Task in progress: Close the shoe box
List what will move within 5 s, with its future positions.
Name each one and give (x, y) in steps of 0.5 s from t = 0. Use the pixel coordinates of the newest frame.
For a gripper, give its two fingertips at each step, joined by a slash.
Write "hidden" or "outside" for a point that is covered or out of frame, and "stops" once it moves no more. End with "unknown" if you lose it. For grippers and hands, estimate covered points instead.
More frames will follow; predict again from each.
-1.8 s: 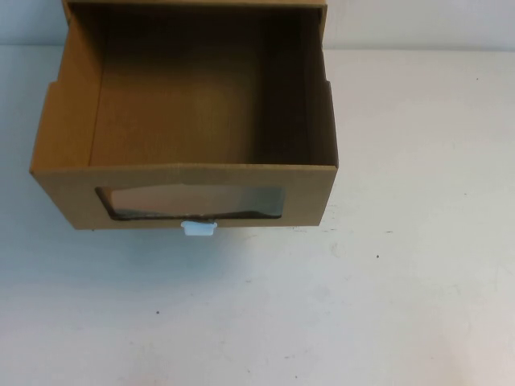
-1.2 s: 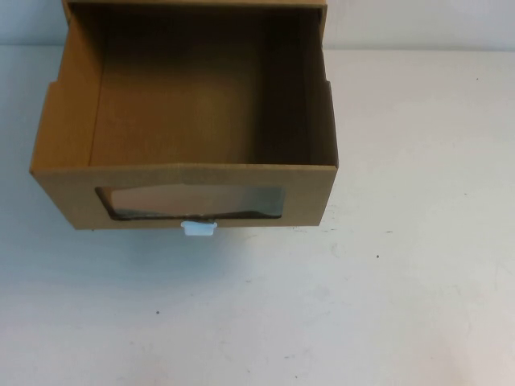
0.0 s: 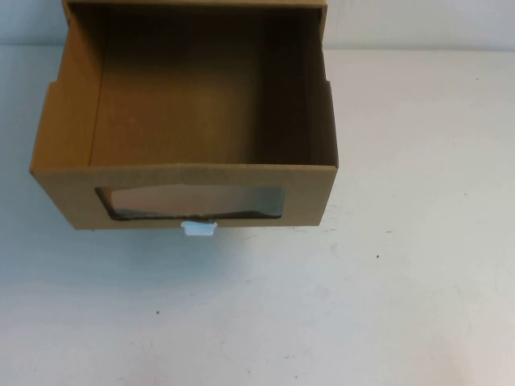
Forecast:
right gripper: outside outside outside outside outside outside outside outside (430, 210)/(430, 198) (216, 249)/(212, 234) (154, 215)/(149, 202)

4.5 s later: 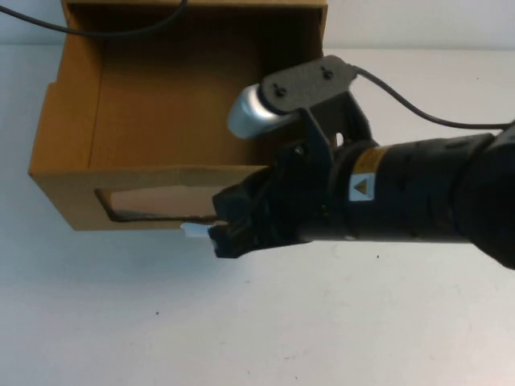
brown cardboard shoe box drawer: (190, 119) (187, 117) (191, 92) (192, 86) (194, 80) (196, 73) (196, 72) (198, 68) (201, 63) (205, 60) (205, 59)
right gripper: (216, 249)/(212, 234) (154, 215)/(149, 202) (181, 145)/(177, 133) (178, 114)/(175, 102) (175, 84)/(173, 71) (178, 59)/(176, 46) (175, 60)/(173, 48) (172, 59)/(170, 46) (175, 51)/(174, 39) (179, 47)/(178, 36) (186, 37)/(185, 26)

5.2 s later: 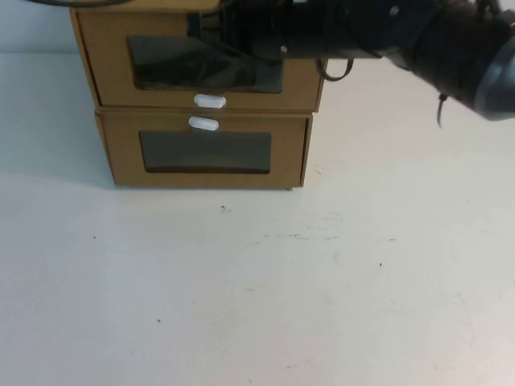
right gripper: (189, 31)/(188, 19) (261, 12)/(259, 2) (419, 39)/(418, 25) outside outside outside outside outside outside outside outside

